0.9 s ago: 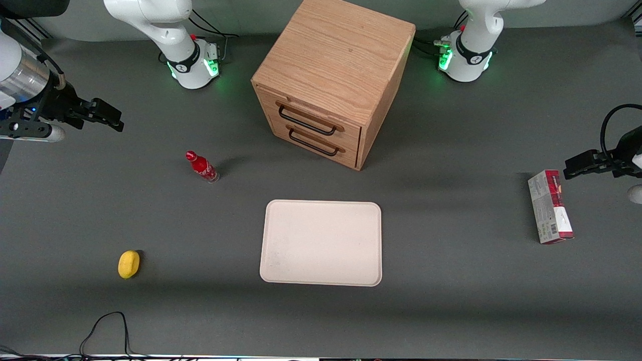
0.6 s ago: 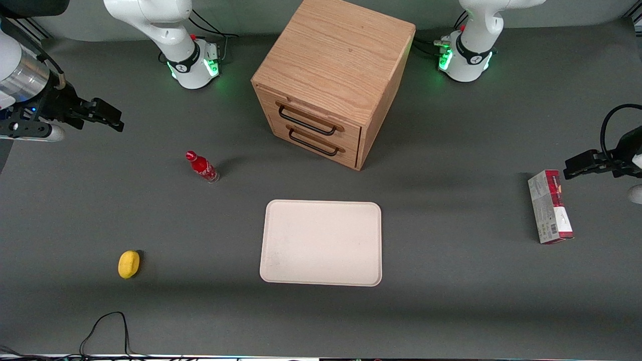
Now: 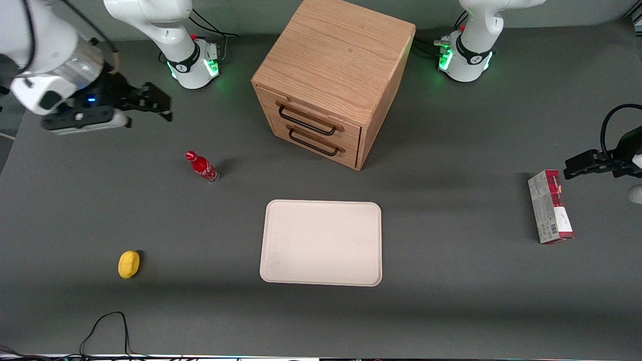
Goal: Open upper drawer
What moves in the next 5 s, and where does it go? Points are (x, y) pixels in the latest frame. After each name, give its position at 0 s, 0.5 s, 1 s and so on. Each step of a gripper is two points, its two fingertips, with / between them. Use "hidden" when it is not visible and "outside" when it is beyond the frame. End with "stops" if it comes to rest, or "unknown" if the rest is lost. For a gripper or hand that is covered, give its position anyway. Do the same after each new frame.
upper wooden drawer with black handle: (329, 84) (329, 84) (329, 84) (329, 84) (329, 84) (327, 88) (320, 100) (307, 123) (294, 147) (290, 154) (289, 155)
gripper: (133, 124)/(170, 119) (225, 118)/(258, 96) (265, 116)/(286, 84) (282, 130)/(298, 99) (287, 141)/(302, 112) (289, 150)/(303, 123) (280, 166)/(295, 138) (264, 196)/(278, 167) (244, 224)/(260, 195) (235, 237)/(253, 208) (214, 239)/(239, 210)

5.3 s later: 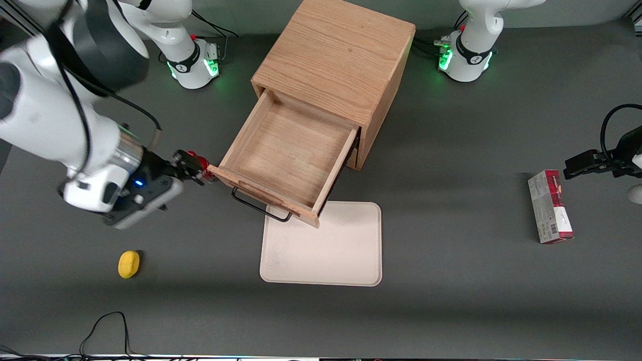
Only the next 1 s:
gripper: (165, 206)/(200, 184) (81, 148)/(118, 142) (69, 132)/(106, 129)

